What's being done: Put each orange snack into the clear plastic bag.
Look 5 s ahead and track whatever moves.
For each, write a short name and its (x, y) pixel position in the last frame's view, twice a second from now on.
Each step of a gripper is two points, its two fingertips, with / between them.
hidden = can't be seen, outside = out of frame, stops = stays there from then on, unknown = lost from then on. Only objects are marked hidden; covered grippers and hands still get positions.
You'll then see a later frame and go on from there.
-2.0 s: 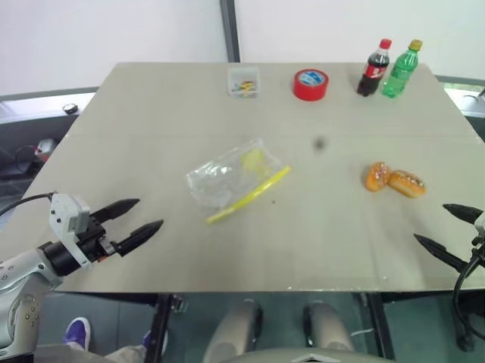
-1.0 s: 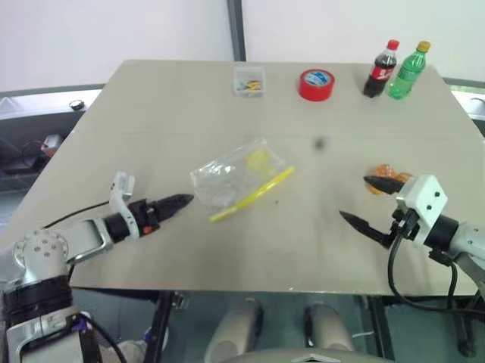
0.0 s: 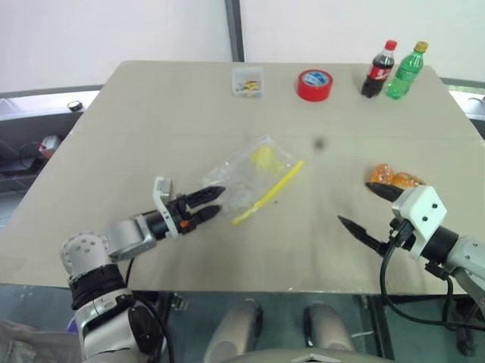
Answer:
clear plastic bag with yellow zipper: (254, 178) (271, 171) (277, 164) (285, 158) (295, 150) (297, 147) (279, 139) (268, 140) stops
short orange bread roll: (381, 178) (385, 180) (386, 180) (387, 181) (387, 181) (384, 180) (372, 174) (372, 174) (368, 170) stops
long orange bread roll: (411, 186) (414, 188) (415, 189) (416, 190) (416, 190) (414, 188) (402, 181) (401, 181) (396, 177) stops
left gripper: (226, 188)/(221, 207) (244, 175)/(242, 196) (251, 163)/(246, 187) (260, 157)/(252, 181) (266, 157)/(261, 166) (270, 157)/(268, 160) (257, 144)/(255, 147) (246, 146)/(246, 150) (252, 157)/(265, 170) (261, 150)/(274, 164) (269, 150)/(273, 155)
right gripper: (338, 216)/(365, 183) (333, 214)/(360, 181) (332, 212)/(359, 180) (331, 211)/(358, 179) (330, 211)/(358, 180) (310, 195)/(333, 164) (297, 163)/(306, 142) (299, 154)/(305, 142) (296, 135)/(299, 132) (291, 134)/(295, 131) (291, 137)/(295, 134)

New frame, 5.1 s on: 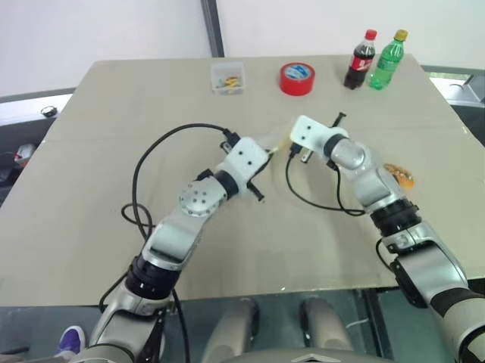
clear plastic bag with yellow zipper: (270, 140) (266, 142) (263, 145) (263, 152) (263, 159) (257, 154) (255, 140) (255, 138) (256, 137) (258, 145) (261, 159)
short orange bread roll: (368, 170) (369, 171) (369, 171) (367, 170) (364, 169) (369, 171) (368, 171) (366, 171) (356, 166) (319, 159) (287, 159)
left gripper: (271, 150)/(273, 154) (257, 150)/(259, 153) (250, 154)/(252, 157) (253, 162)/(255, 165) (251, 170)/(253, 173) (249, 165)/(250, 168) (242, 153)/(244, 156) (243, 152)/(244, 155) (243, 151)/(244, 154) (249, 161)/(251, 164) (258, 178)/(260, 182)
right gripper: (292, 138)/(296, 135) (283, 145)/(287, 142) (271, 151)/(276, 147) (268, 158)/(272, 154) (278, 163)/(283, 152) (288, 168)/(296, 146) (327, 168)/(356, 159) (351, 174)/(380, 169) (346, 170)/(366, 165) (316, 164)/(328, 156) (287, 162)/(297, 155)

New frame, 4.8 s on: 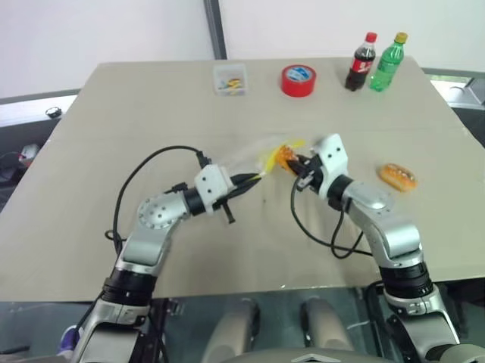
clear plastic bag with yellow zipper: (261, 157) (260, 161) (258, 166) (256, 171) (251, 171) (251, 167) (256, 159) (261, 157) (265, 157) (265, 157) (254, 170)
short orange bread roll: (287, 159) (287, 159) (282, 159) (278, 167) (268, 170) (270, 159) (280, 159) (284, 159) (286, 160) (286, 160) (276, 164)
long orange bread roll: (397, 177) (396, 176) (396, 176) (396, 176) (396, 176) (397, 177) (400, 178) (403, 179) (410, 177) (318, 174) (278, 173)
left gripper: (259, 174)/(261, 178) (256, 185)/(258, 189) (254, 193)/(256, 197) (253, 190)/(255, 195) (251, 185)/(253, 190) (248, 185)/(249, 189) (243, 164)/(246, 167) (244, 159)/(246, 162) (245, 158)/(247, 161) (247, 159)/(249, 162) (249, 185)/(251, 189)
right gripper: (287, 163)/(297, 155) (286, 160)/(297, 154) (281, 158)/(290, 155) (277, 168)/(286, 163) (269, 178)/(278, 167) (264, 178)/(277, 162) (266, 176)/(284, 157) (359, 174)/(385, 162) (400, 176)/(415, 168) (311, 170)/(326, 165) (273, 175)/(284, 167)

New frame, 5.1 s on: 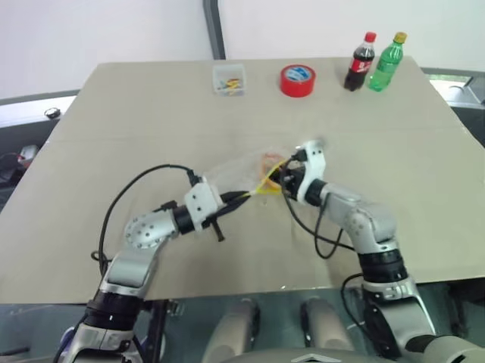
clear plastic bag with yellow zipper: (251, 173) (246, 169) (248, 163) (249, 161) (264, 142) (285, 148) (277, 164) stops
short orange bread roll: (273, 165) (271, 161) (276, 161) (276, 159) (289, 141) (303, 150) (301, 163) stops
long orange bread roll: (274, 172) (255, 169) (253, 163) (253, 161) (266, 152) (280, 156) (277, 163) stops
left gripper: (249, 191)/(251, 195) (241, 188)/(243, 191) (233, 172)/(236, 176) (232, 169)/(234, 172) (235, 130)/(238, 134) (253, 142)/(254, 146) (255, 161)/(257, 165) (259, 166)/(261, 171) (256, 167)/(258, 172) stops
right gripper: (269, 177)/(279, 168) (252, 179)/(270, 165) (276, 170)/(290, 157) (289, 162)/(291, 155) (303, 121)/(303, 116) (324, 140)/(324, 134) (296, 169)/(299, 150) (262, 177)/(265, 160) (256, 174)/(257, 167) stops

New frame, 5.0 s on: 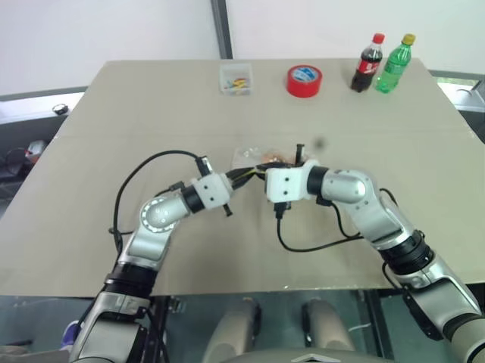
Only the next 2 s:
clear plastic bag with yellow zipper: (274, 166) (273, 165) (268, 160) (281, 151) (294, 141)
short orange bread roll: (299, 164) (298, 163) (290, 166) (300, 155) (309, 144)
long orange bread roll: (275, 163) (274, 163) (269, 162) (276, 154) (283, 146)
left gripper: (255, 168)/(256, 172) (254, 168)/(255, 172) (242, 155)/(244, 159) (250, 142)/(252, 146) (258, 129)/(261, 134)
right gripper: (255, 173)/(256, 166) (255, 173)/(255, 167) (289, 175)/(291, 170) (317, 157)/(319, 152) (345, 139)/(346, 134)

